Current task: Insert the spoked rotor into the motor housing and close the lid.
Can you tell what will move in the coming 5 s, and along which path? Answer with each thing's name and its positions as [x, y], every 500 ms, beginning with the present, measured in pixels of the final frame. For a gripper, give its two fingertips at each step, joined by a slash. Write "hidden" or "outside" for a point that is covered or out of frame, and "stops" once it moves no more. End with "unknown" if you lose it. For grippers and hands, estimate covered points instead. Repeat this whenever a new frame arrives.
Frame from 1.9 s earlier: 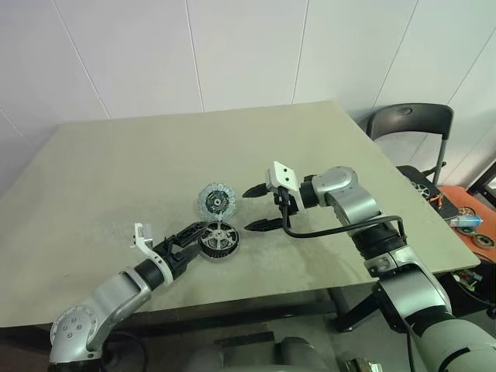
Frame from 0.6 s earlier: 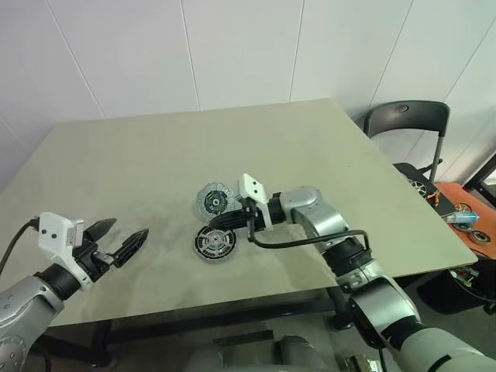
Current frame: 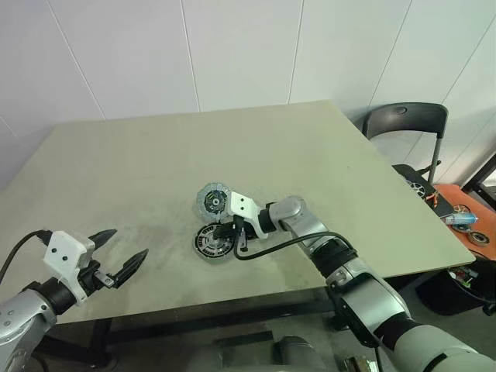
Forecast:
spoked rotor: [216, 241] [208, 242] [207, 242] [207, 232] [208, 237] [201, 242] [193, 245] [185, 248] [185, 246] [184, 246] hidden
round grey motor housing: [216, 243] [208, 244] [207, 244] [207, 234] [208, 239] [201, 244] [193, 247] [185, 250] stops
round grey housing lid: [217, 202] [208, 203] [207, 203] [230, 204] hidden hidden hidden [222, 226] [208, 221] [190, 231] [184, 243]
left gripper: [117, 230]/[149, 249] [132, 237]/[160, 258] [131, 239]/[160, 258] [128, 235]/[158, 253] [128, 232]/[158, 249] [126, 232]/[156, 248] [124, 234]/[154, 248] [122, 236]/[152, 249] [128, 236]/[160, 248] [128, 263]/[158, 274] [120, 271]/[150, 281]
right gripper: [216, 228]/[213, 235] [231, 232]/[252, 255] [223, 239]/[241, 251] [215, 228]/[229, 244] [205, 234]/[216, 249] [221, 225]/[228, 238] [244, 211]/[246, 222] [267, 197]/[264, 205] [225, 212]/[223, 218] [196, 221]/[194, 227] [184, 231]/[188, 240]

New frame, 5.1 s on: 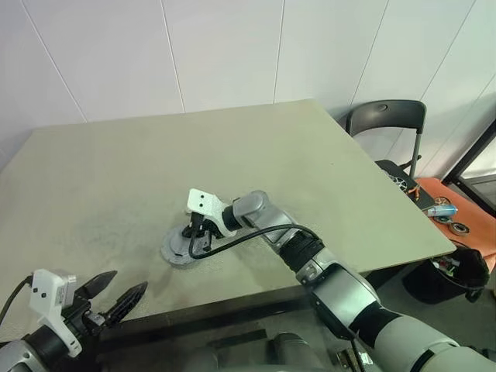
left gripper: [118, 271]/[148, 281] [114, 281]/[143, 292] [117, 283]/[146, 294] [118, 281]/[147, 292] [119, 276]/[148, 286] [123, 274]/[152, 285] [124, 276]/[153, 287] [122, 284]/[151, 295] [121, 280]/[149, 293] [124, 272]/[153, 283] [126, 268]/[155, 278]
right gripper: [181, 233]/[188, 243] [175, 227]/[173, 257] [177, 226]/[172, 257] [178, 229]/[174, 260] [179, 230]/[174, 257] stops

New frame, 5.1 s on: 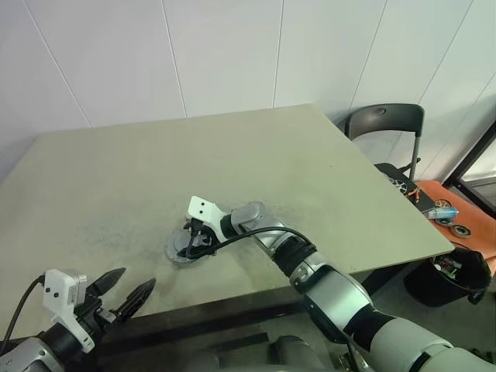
left gripper: [126, 268]/[156, 278] [126, 266]/[156, 276] [126, 269]/[156, 280] [126, 264]/[156, 274] [147, 244]/[160, 248] [170, 234]/[172, 236] [176, 235]/[177, 238] stops
right gripper: [183, 228]/[177, 254] [182, 230]/[177, 256] [182, 230]/[177, 257] [183, 230]/[177, 257] [183, 230]/[177, 257] [183, 230]/[178, 257] [188, 229]/[183, 257] [194, 229]/[195, 253] [197, 230]/[209, 247] [199, 233]/[220, 243] [194, 239]/[215, 250]

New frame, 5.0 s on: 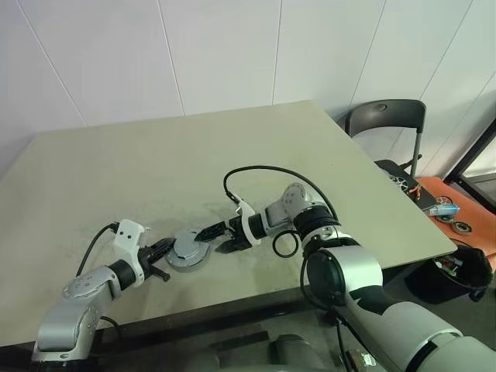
round grey motor housing: [188, 250] [184, 250] [180, 248] [174, 240] [174, 228] [160, 226] [155, 232] [152, 231] [139, 226] [87, 206] [92, 220]
round grey housing lid: [188, 247] [183, 247] [178, 244] [173, 236] [172, 224] [159, 222] [154, 230] [151, 229] [138, 224] [86, 204] [91, 218]
left gripper: [174, 238]/[175, 241] [170, 238]/[169, 243] [149, 237]/[147, 243] [132, 247]/[133, 254] [134, 241]/[140, 254] [147, 233]/[156, 251] [148, 219]/[153, 239] [144, 218]/[148, 237] [130, 213]/[134, 232] [74, 195]/[81, 212] [79, 211]/[95, 225]
right gripper: [194, 239]/[215, 250] [196, 242]/[201, 245] [192, 238]/[198, 241] [189, 229]/[195, 233] [190, 217]/[196, 222] [179, 214]/[185, 220] [172, 215]/[180, 222] [170, 210]/[179, 218] [176, 195]/[184, 212] [207, 191]/[195, 215] [207, 193]/[197, 219]

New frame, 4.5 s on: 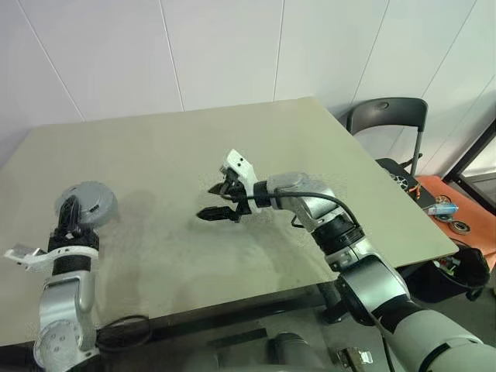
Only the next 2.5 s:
round grey motor housing: [87, 206] [92, 220] [96, 234] [103, 243] [100, 244] [98, 244]
round grey housing lid: [86, 204] [91, 218] [95, 232] [102, 241] [100, 241] [98, 242]
left gripper: [74, 195]/[81, 212] [79, 211]/[95, 225] [83, 227]/[110, 237] [92, 234]/[130, 243] [103, 216]/[137, 227] [113, 202]/[145, 215]
right gripper: [207, 191]/[195, 215] [207, 193]/[197, 219] [206, 195]/[200, 224] [208, 193]/[203, 224] [232, 191]/[226, 220] [251, 190]/[243, 216]

